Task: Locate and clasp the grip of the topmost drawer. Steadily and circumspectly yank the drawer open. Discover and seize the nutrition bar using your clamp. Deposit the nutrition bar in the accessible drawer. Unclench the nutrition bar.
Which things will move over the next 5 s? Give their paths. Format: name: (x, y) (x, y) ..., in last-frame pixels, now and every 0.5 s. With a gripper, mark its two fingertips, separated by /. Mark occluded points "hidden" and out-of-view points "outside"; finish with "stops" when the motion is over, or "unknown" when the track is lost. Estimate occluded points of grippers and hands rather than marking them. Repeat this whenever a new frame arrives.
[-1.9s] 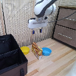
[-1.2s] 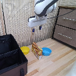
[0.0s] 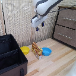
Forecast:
gripper: (43, 26)/(38, 29) (44, 25)/(40, 30) (46, 25)/(43, 31) (46, 25)/(44, 31) (46, 22)/(44, 29) (50, 19)/(49, 27) (55, 17)/(55, 24) (60, 16)/(59, 23) (67, 14)/(65, 21) (72, 13)/(69, 20) (74, 14)/(70, 21)

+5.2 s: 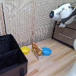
brown fabric drawer with metal handle: (69, 19) (69, 19) (68, 19) (66, 20) (64, 22) (63, 23) stops
gripper: (73, 15)/(70, 22) (72, 18)/(70, 21) (71, 19)/(70, 20) (66, 20)/(66, 21) (62, 23)/(61, 24) (60, 24)/(59, 26) (57, 21)/(54, 28) (57, 23)/(53, 30) (59, 23)/(55, 29) (59, 23)/(54, 29) (55, 25)/(49, 30)

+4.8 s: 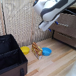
yellow nutrition bar box: (37, 51) (37, 51) (37, 51) (37, 51) (37, 51) (36, 51) (36, 51) (36, 47) (36, 38) (36, 28) (36, 18)
gripper: (57, 24)/(51, 30) (51, 26)/(45, 31) (46, 31)/(39, 34) (41, 38)/(34, 40) (39, 43)/(32, 45) (37, 47)/(31, 49) (35, 48)/(33, 48) (35, 44)/(33, 45) (34, 35)/(33, 36) (34, 26)/(32, 26) (35, 15)/(33, 16)

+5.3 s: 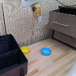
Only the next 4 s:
yellow nutrition bar box: (37, 12) (38, 4) (45, 1) (54, 0) (61, 0) (66, 0) (68, 0) (68, 1) hidden
gripper: (36, 9)/(34, 10) (38, 0)/(35, 1) outside outside outside outside outside outside outside/(60, 2)

